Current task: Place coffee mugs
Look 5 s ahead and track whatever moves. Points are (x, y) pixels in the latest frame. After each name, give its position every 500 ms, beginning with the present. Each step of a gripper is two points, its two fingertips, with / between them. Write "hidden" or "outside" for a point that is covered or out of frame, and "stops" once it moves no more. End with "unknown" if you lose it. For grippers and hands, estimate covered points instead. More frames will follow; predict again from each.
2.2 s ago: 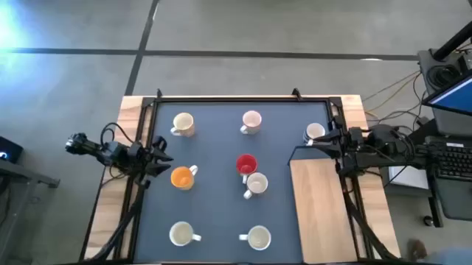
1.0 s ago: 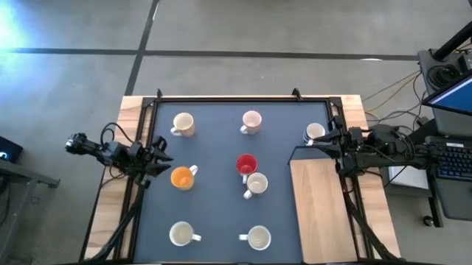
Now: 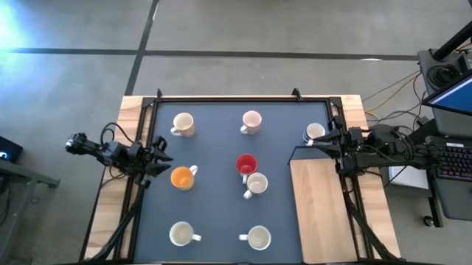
robot's right gripper: (306, 147)/(306, 143) (306, 147)/(306, 143) (305, 147)/(305, 142) (296, 129)/(298, 126) (295, 120)/(297, 118) (303, 108)/(306, 107) (312, 120)/(315, 119) (307, 126)/(310, 126) (304, 131)/(308, 131) stops

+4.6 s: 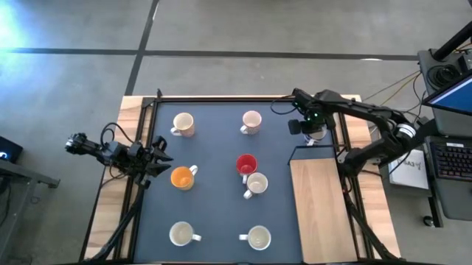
blue patterned mug: (315, 132) (314, 130) (299, 109) (301, 139) (306, 180) hidden hidden hidden hidden (344, 240) (346, 242)
robot's right gripper: (306, 131)/(308, 131) (306, 127)/(306, 127) (291, 104)/(291, 104) (273, 134)/(273, 134) (300, 187)/(300, 187) (321, 213)/(321, 213) (339, 233)/(339, 232) (338, 248)/(339, 247) (345, 253)/(347, 248) (345, 231)/(346, 226) (340, 229)/(339, 225)

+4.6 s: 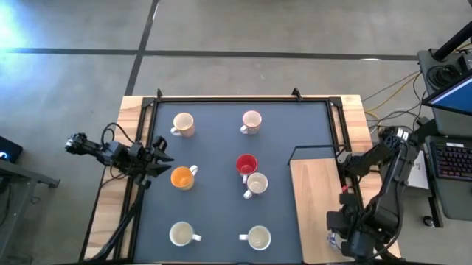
blue patterned mug: (344, 240) (347, 243) (349, 246) (352, 248) (353, 250) stops
robot's right gripper: (342, 230)/(341, 225) (340, 229)/(338, 225) (338, 230)/(338, 229) (346, 236)/(346, 235) (355, 240)/(355, 240) (363, 244)/(362, 241) (366, 244)/(365, 240) (336, 229)/(336, 225) (286, 195)/(288, 193) (264, 216)/(268, 212) (257, 227)/(261, 223)

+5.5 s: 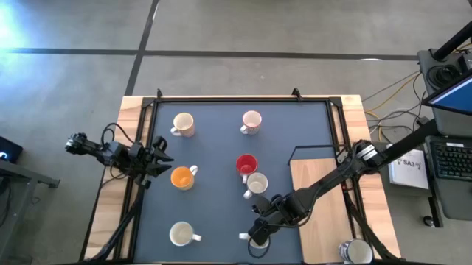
large white mug: (257, 237) (264, 241) (285, 232) (311, 237) (327, 246) (327, 253) stops
robot's right gripper: (259, 227)/(262, 223) (267, 233)/(267, 233) (292, 219)/(292, 219) (312, 222)/(312, 222) (325, 233)/(325, 232) (326, 238)/(325, 237) (324, 242)/(323, 241) (323, 245)/(322, 243) (323, 247)/(321, 242) (328, 247)/(326, 242) (316, 230)/(314, 226)

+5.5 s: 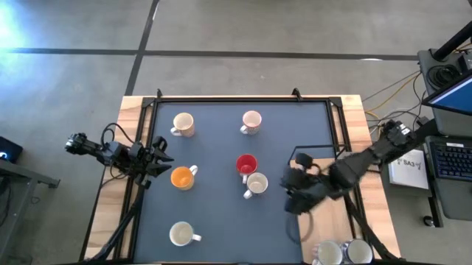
white mug: (256, 184) (256, 184) (257, 185) (262, 189) (273, 193) (290, 194) (304, 194) (312, 194) stops
robot's right gripper: (280, 183)/(281, 180) (263, 174)/(265, 169) (256, 173)/(259, 169) (261, 177)/(261, 177) (278, 181)/(278, 181) (285, 183)/(285, 183) (298, 182)/(298, 182) (305, 185)/(305, 184) (306, 184)/(306, 184) (307, 186)/(307, 186) (308, 188)/(305, 183)

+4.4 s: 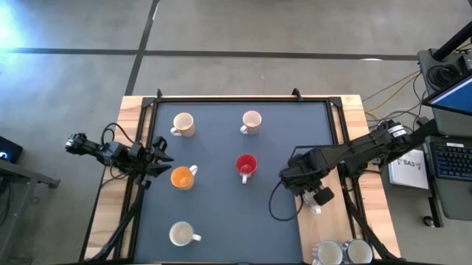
white mug: (311, 197) (312, 197) (312, 197) (312, 197) (312, 197) (312, 197) (315, 198) (320, 199) hidden hidden (345, 219)
robot's right gripper: (307, 186)/(307, 186) (309, 188)/(306, 183) (304, 187)/(304, 183) (303, 188)/(307, 184) (300, 192)/(307, 190) (298, 196)/(304, 194) (302, 196)/(303, 195) (314, 204)/(314, 204) (333, 217)/(333, 216) (348, 226)/(348, 225) (355, 230)/(355, 230)

